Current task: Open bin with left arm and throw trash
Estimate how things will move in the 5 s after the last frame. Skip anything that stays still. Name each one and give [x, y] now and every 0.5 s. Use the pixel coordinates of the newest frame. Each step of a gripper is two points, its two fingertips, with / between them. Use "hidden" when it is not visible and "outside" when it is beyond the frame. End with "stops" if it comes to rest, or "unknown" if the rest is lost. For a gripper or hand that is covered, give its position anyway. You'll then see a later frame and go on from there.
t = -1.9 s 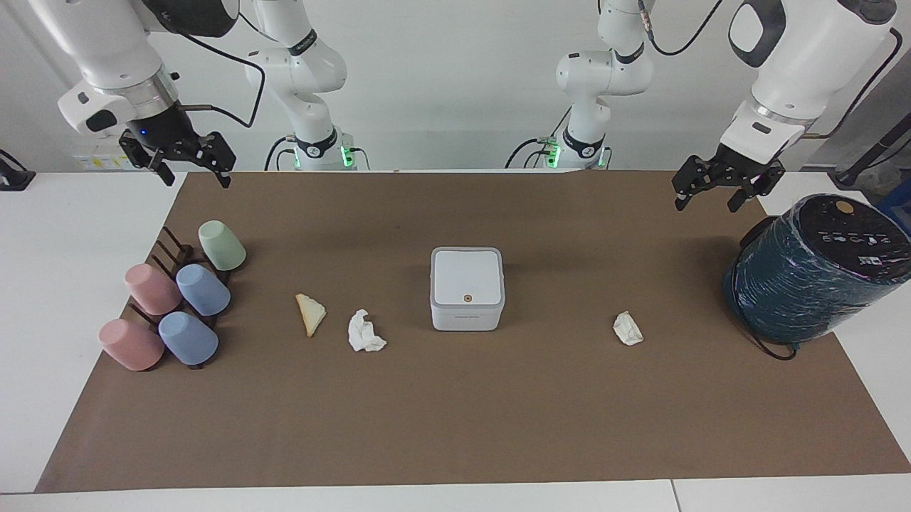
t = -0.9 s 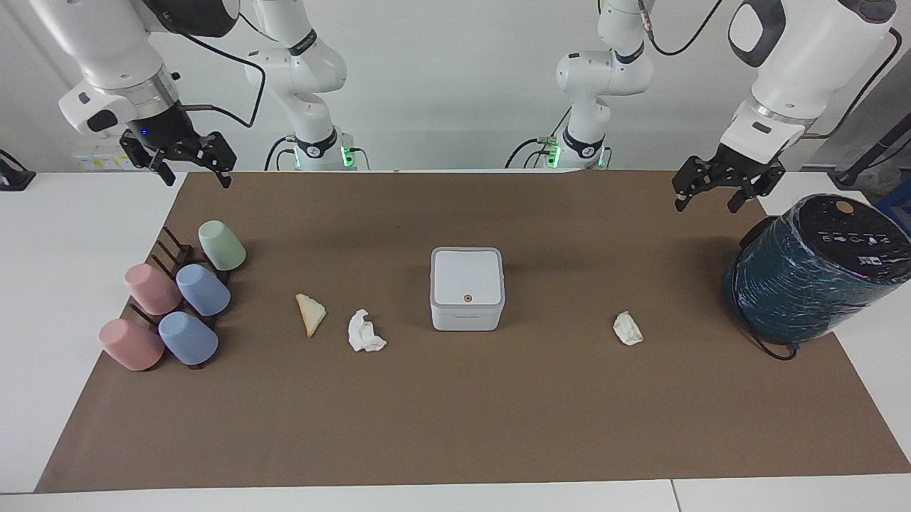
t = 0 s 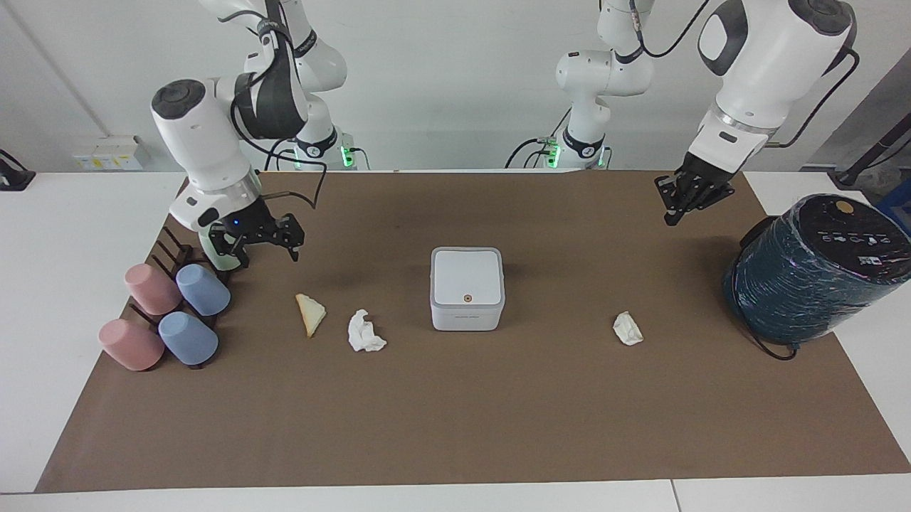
beige bread wedge: [310, 313] [310, 313] [310, 313] [310, 313] [312, 317] [313, 321] [305, 299] [296, 263] [306, 261] [341, 267] [405, 284]
robot's left gripper: [661, 226]/[661, 226] [568, 262]/[569, 262] [516, 279]/[516, 279] [479, 283]/[479, 283] [472, 285]/[473, 285] [469, 287]/[469, 287] [469, 287]/[469, 287] [469, 287]/[469, 287] [486, 281]/[486, 281] [549, 262]/[549, 262] [607, 272]/[614, 271]
robot's right gripper: [251, 270]/[296, 264] [265, 308]/[306, 295] [279, 313]/[309, 298] [290, 317]/[315, 304] [304, 313]/[313, 309] [302, 298]/[308, 297] [294, 257]/[301, 256] [302, 248]/[308, 248] [313, 245]/[319, 244] [342, 247]/[348, 246] [415, 278]/[421, 276]

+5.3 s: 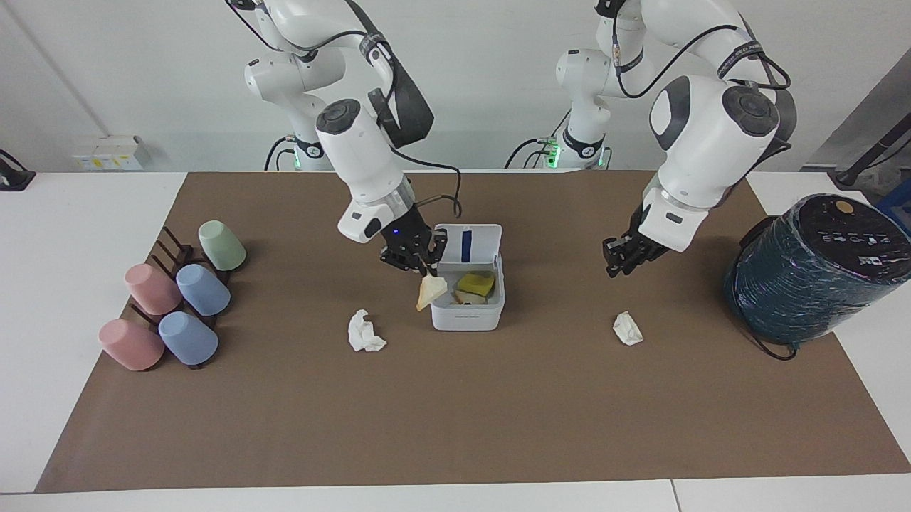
beige bread wedge: [431, 290] [456, 285] [468, 285] [476, 288] [490, 290] stops
crumpled white tissue: [364, 333] [364, 333] [364, 333] [364, 333] [364, 333] [364, 334] [364, 336] [364, 336] [357, 341] [361, 317] [405, 283]
small white paper wad: [628, 329] [628, 329] [628, 329] [627, 330] [620, 327] [577, 307] [489, 280] [474, 275] [464, 299] stops
robot's left gripper: [621, 283]/[651, 278] [623, 298]/[653, 293] [614, 328]/[641, 322] [617, 337]/[632, 335] [627, 335]/[628, 335] [574, 307]/[575, 306] [487, 280]/[488, 280] [458, 270]/[475, 270] [487, 273]/[520, 270] [644, 261]/[676, 257] [689, 228]/[723, 225]
robot's right gripper: [443, 276]/[449, 274] [463, 272]/[468, 270] [458, 271]/[479, 265] [445, 271]/[484, 260] [363, 296]/[406, 296] [336, 314]/[372, 327] [351, 326]/[382, 344] [352, 331]/[375, 345] [355, 337]/[358, 339] [353, 307]/[356, 308] [421, 272]/[424, 273]

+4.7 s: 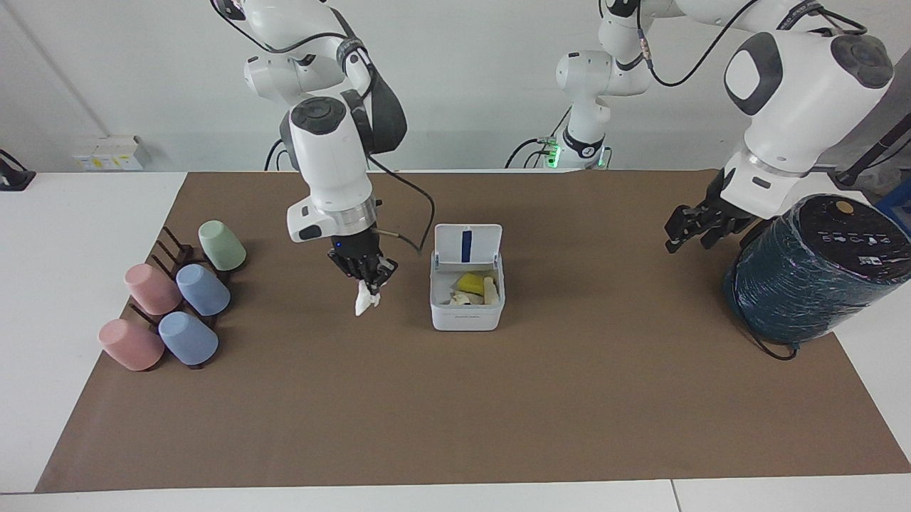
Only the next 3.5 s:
crumpled white tissue: [366, 296] [434, 276] [463, 285] [468, 290] [466, 296] stops
robot's left gripper: [681, 241]/[714, 237] [688, 227]/[723, 224] [688, 229]/[735, 226] [694, 230]/[741, 227] [699, 231]/[747, 227] stops
robot's right gripper: [378, 290]/[380, 291] [451, 272]/[454, 272] [465, 281]/[468, 282] [456, 280]/[479, 286] [428, 279]/[469, 283] [304, 296]/[354, 299] [210, 243]/[263, 250] [180, 198]/[231, 202]

